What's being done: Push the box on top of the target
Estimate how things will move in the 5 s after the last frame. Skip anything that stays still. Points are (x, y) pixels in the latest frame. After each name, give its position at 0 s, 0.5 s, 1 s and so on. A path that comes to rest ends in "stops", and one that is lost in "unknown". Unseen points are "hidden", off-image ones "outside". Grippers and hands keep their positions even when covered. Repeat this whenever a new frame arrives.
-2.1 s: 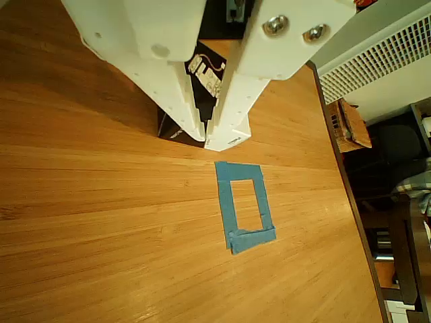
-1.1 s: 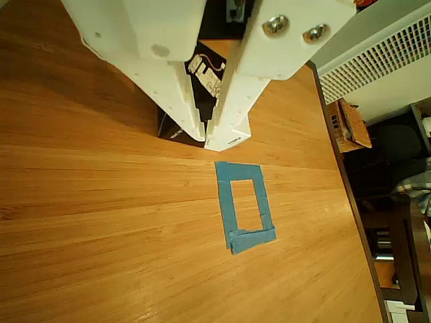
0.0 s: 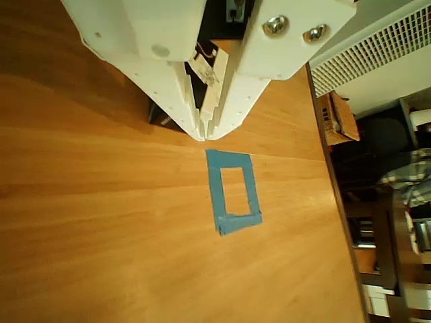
black and white servo box: (199, 91) (214, 67) (241, 73) (286, 110) (291, 164) (292, 179) (287, 192) (258, 194) (213, 206) (207, 201) (202, 189)

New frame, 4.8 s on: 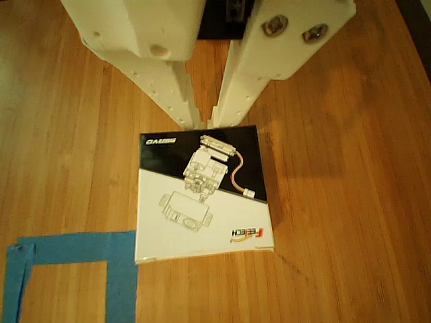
black and white servo box: (203, 189) (202, 188) (209, 188) (235, 187) (261, 186) (262, 184) (295, 194) (267, 172) (212, 182) (160, 245) (135, 257)

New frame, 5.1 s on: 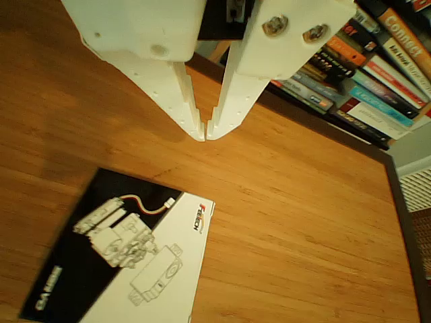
black and white servo box: (131, 256) (151, 230) (171, 203) (185, 188) (189, 189) (193, 191) (174, 191) (144, 180) (148, 181) (169, 193) (195, 190)

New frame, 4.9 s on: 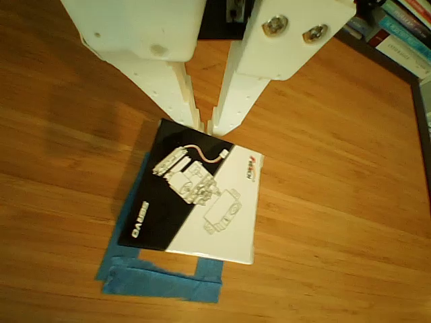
black and white servo box: (195, 190) (192, 189) (189, 186) (167, 186) (149, 183) (136, 180) (137, 187) (161, 197) (182, 201) (194, 214) (205, 228)

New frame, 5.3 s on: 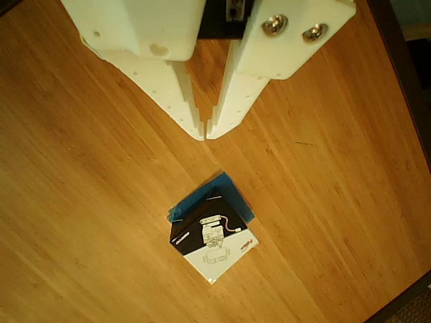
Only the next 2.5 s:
black and white servo box: (212, 236) (195, 261) (178, 286) (160, 311) (161, 319) (161, 320)

